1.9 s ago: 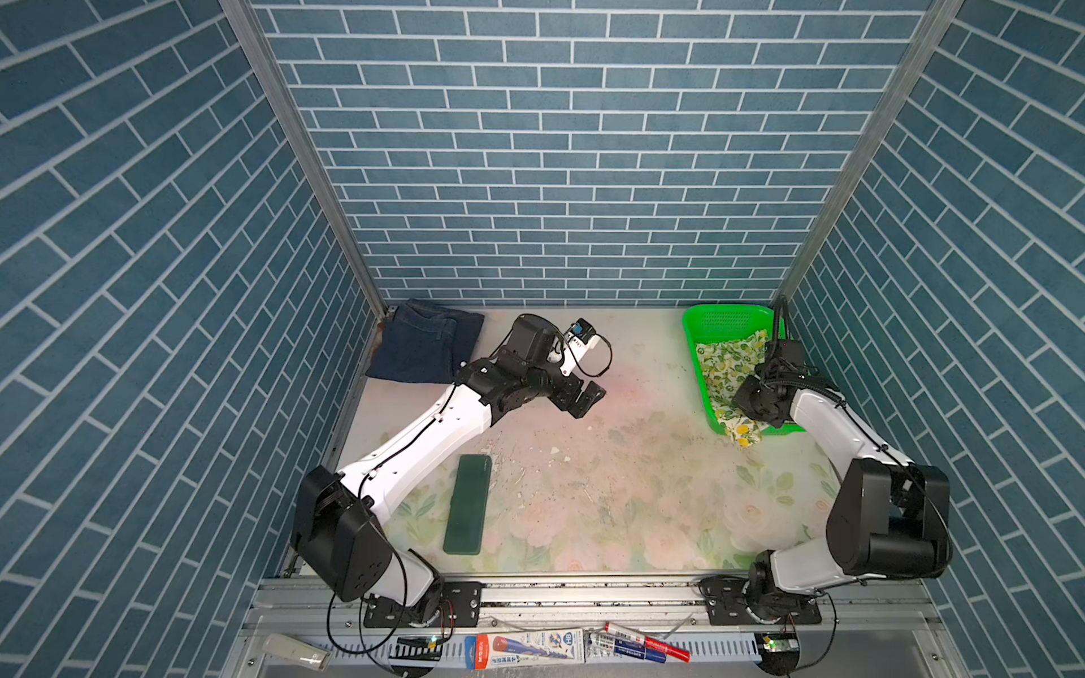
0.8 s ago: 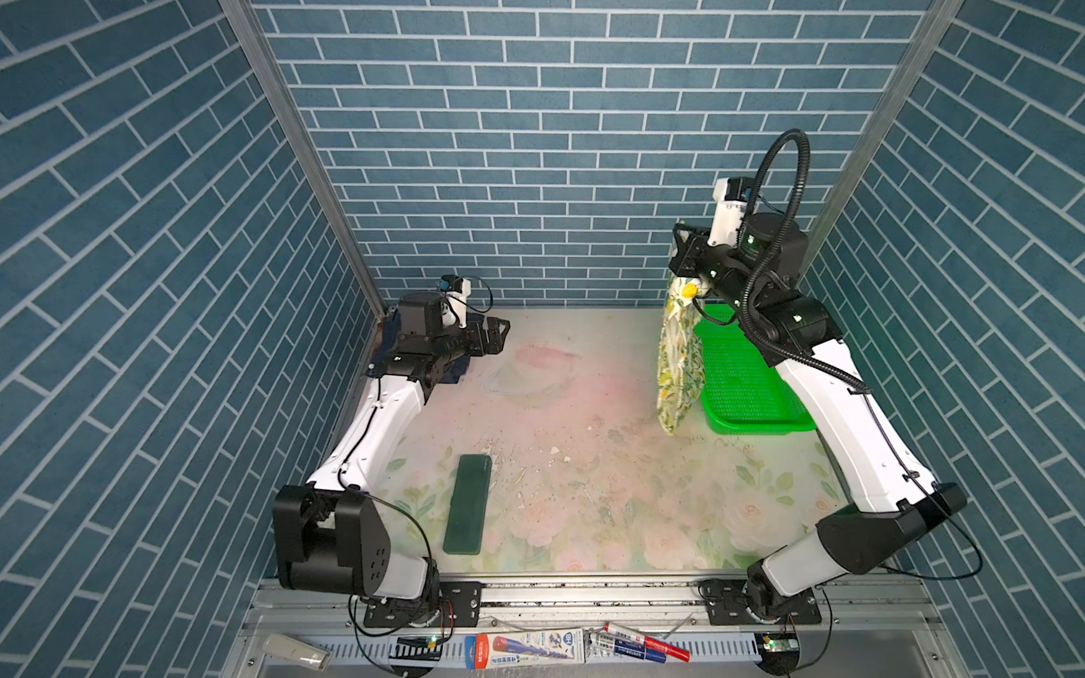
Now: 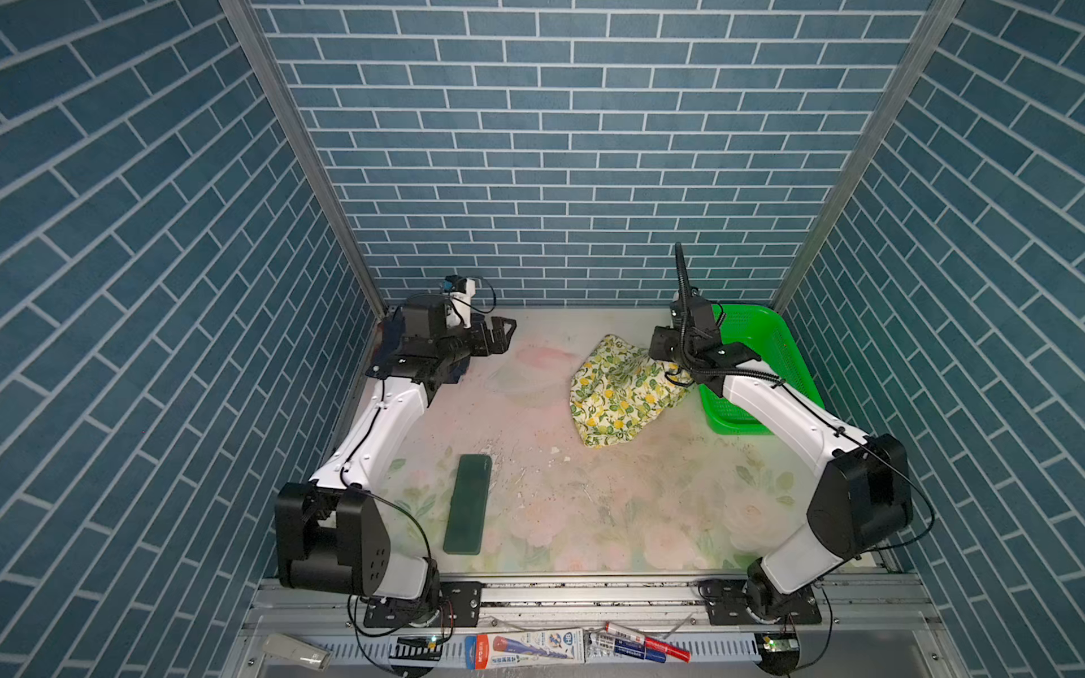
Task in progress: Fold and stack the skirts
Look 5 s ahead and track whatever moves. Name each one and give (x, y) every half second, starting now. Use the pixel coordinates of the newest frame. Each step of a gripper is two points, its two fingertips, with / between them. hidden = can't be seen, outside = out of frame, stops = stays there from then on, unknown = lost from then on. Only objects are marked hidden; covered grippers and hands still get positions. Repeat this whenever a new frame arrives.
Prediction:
left gripper: (517, 320)/(510, 337) (556, 358)/(548, 373) (585, 412)/(575, 425) (603, 442)/(594, 452) (600, 440)/(593, 452) (580, 431)/(574, 446) (560, 422)/(555, 441) (548, 417)/(544, 437) (549, 417)/(545, 436) (553, 420)/(551, 437) (558, 422)/(556, 437)
right gripper: (649, 347)/(654, 359) (654, 346)/(654, 361) (689, 350)/(689, 367) (704, 360)/(705, 377) (696, 379)/(698, 395) (677, 402)/(678, 418) (657, 425)/(659, 441) (648, 436)/(648, 451) (654, 427)/(652, 443) (667, 412)/(664, 427) (680, 397)/(676, 412)

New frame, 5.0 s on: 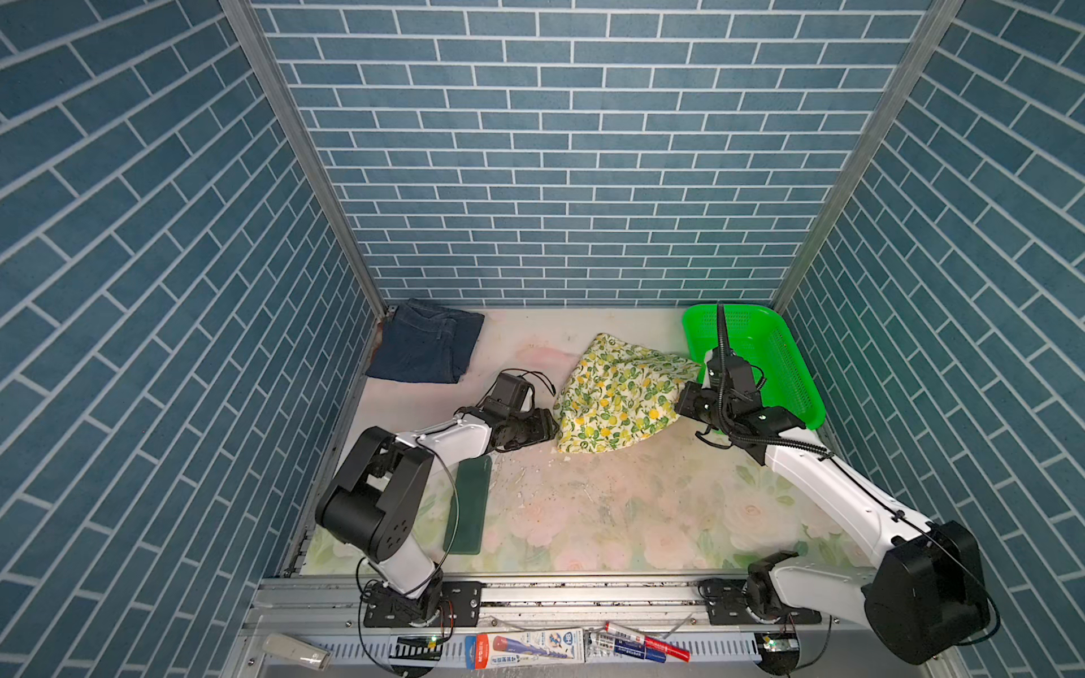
lemon-print skirt: (621, 393) (624, 393) (631, 393) (617, 392) (610, 387) (599, 398) stops
left gripper: (558, 422)/(556, 437) (566, 427)/(563, 441) (578, 420)/(575, 436) (558, 412)/(554, 427) (514, 367)/(514, 384) (515, 355)/(514, 368) (517, 350)/(516, 361) (520, 373)/(520, 386) (525, 381)/(524, 395) (522, 379)/(521, 393) (508, 384)/(506, 399)
right gripper: (680, 397)/(676, 412) (683, 400)/(680, 415) (687, 397)/(683, 412) (690, 392)/(685, 407) (700, 354)/(703, 371) (644, 325)/(643, 337) (632, 310)/(635, 323) (632, 350)/(635, 365) (626, 381)/(627, 395) (621, 390)/(624, 403) (619, 395)/(622, 408)

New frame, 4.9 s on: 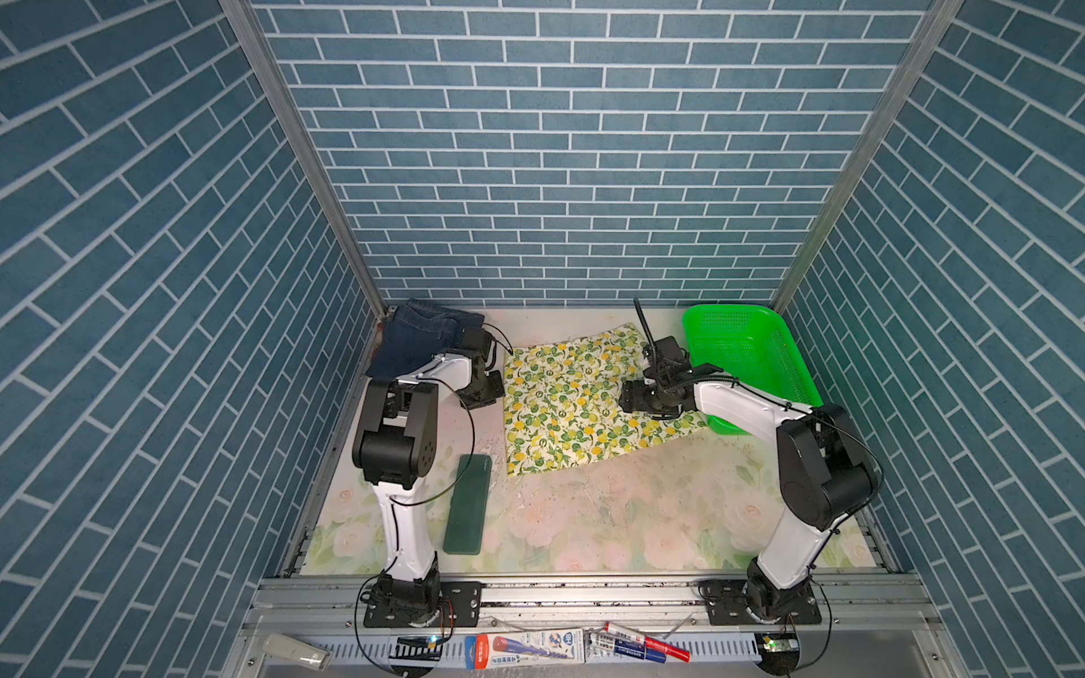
lemon-print skirt: (593, 402) (593, 402) (585, 405) (577, 402) (576, 402) (577, 402) (587, 399) (592, 398) (576, 407) (565, 415) (566, 412)
left gripper: (504, 383)/(502, 398) (524, 388)/(522, 402) (513, 390)/(511, 403) (502, 390)/(499, 403) (502, 390)/(498, 403) (505, 390)/(502, 403) (515, 390)/(511, 403) (524, 390)/(518, 403) (526, 390)/(519, 403) stops
right gripper: (619, 395)/(622, 408) (619, 395)/(622, 408) (624, 389)/(627, 404) (632, 377)/(636, 392) (635, 369)/(638, 383) (637, 363)/(640, 376) (643, 351)/(647, 365) (630, 338)/(636, 353) (587, 347)/(593, 363) (549, 354)/(554, 368) (609, 354)/(612, 368)

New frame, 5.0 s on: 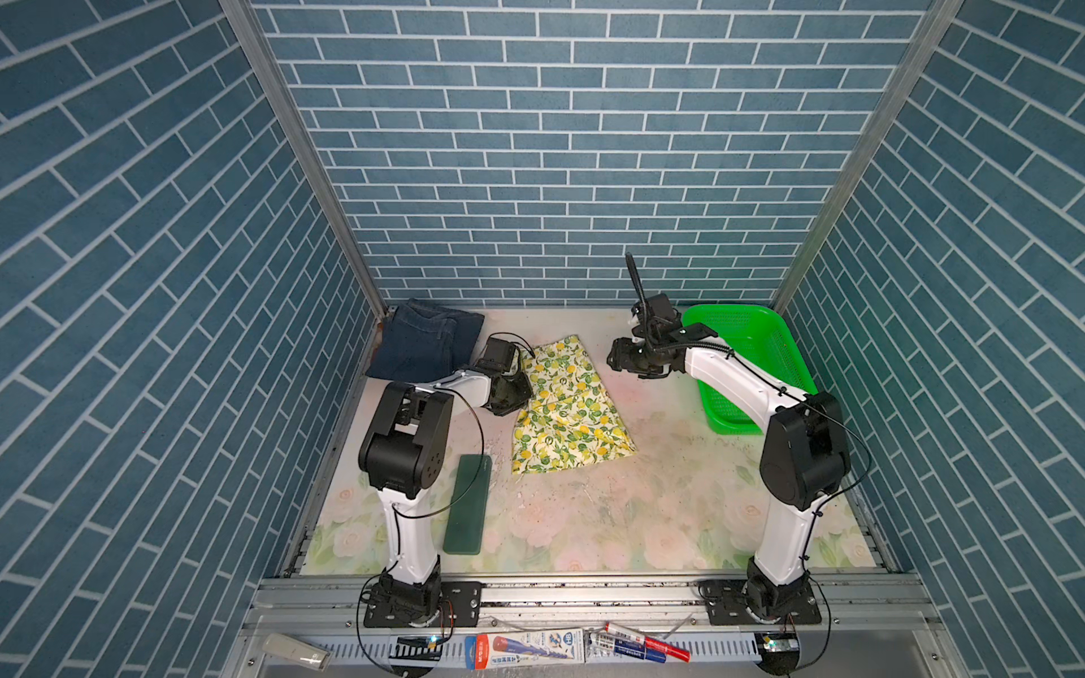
lemon-print skirt: (566, 412) (566, 412) (566, 412) (569, 407) (569, 404) (568, 402) (568, 402) (569, 402) (571, 401) (579, 401) (594, 404)
left gripper: (532, 392)/(526, 405) (531, 391)/(524, 404) (529, 390)/(523, 404) (532, 389)/(524, 402) (527, 383)/(519, 396) (515, 375)/(510, 386) (518, 380)/(511, 392) (528, 398)/(520, 411) (555, 415)/(546, 428) (583, 426)/(574, 438) (602, 431)/(595, 443)
right gripper: (609, 354)/(612, 368) (602, 368)/(604, 381) (595, 382)/(597, 394) (603, 362)/(605, 374) (591, 371)/(595, 384) (568, 400)/(575, 417) (561, 409)/(573, 426) (582, 393)/(588, 407) (598, 375)/(601, 387) (614, 358)/(617, 371) (637, 352)/(641, 367)

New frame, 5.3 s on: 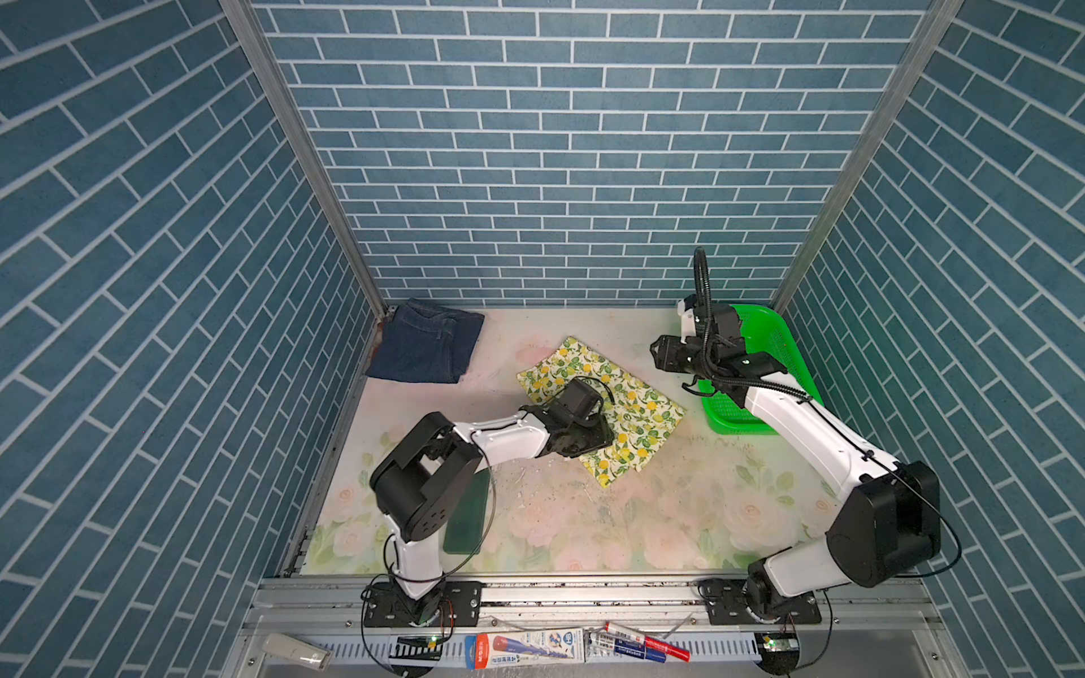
left gripper: (614, 434)/(607, 446) (554, 402)/(545, 414) (548, 373)/(539, 385) (546, 369)/(538, 381) (547, 366)/(539, 377) (547, 357)/(538, 369) (542, 351)/(535, 364) (541, 349)/(534, 363) (541, 349)/(534, 363) (538, 347)/(531, 361) (532, 351)/(525, 364)
right gripper: (651, 347)/(656, 364) (643, 391)/(648, 408) (625, 426)/(632, 443) (621, 439)/(629, 455) (617, 453)/(624, 469) (605, 464)/(614, 480) (601, 471)/(611, 488) (602, 473)/(612, 489) (604, 471)/(615, 486) (609, 461)/(618, 477) (604, 462)/(613, 478)

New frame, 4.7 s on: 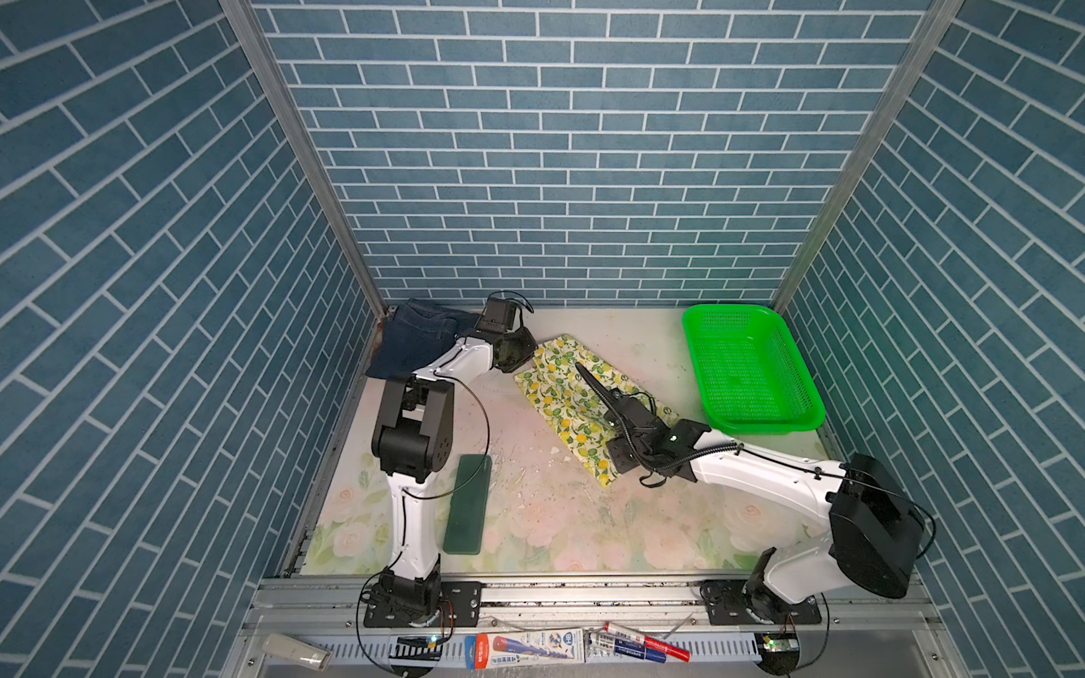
left gripper: (536, 346)/(529, 359) (530, 354)/(522, 367) (526, 362)/(517, 374) (526, 368)/(517, 379) (524, 368)/(515, 378) (524, 369)/(516, 379) (523, 378)/(514, 391) (527, 405)/(518, 417) (533, 424)/(524, 435) (517, 417)/(509, 427) (522, 405)/(512, 417)
right gripper: (610, 456)/(619, 473) (600, 465)/(609, 481) (591, 473)/(602, 488) (594, 468)/(605, 484) (614, 443)/(621, 459) (634, 430)/(637, 445) (635, 420)/(636, 435) (626, 387)/(627, 401) (631, 361)/(632, 376) (653, 380)/(653, 397) (646, 408)/(649, 424)

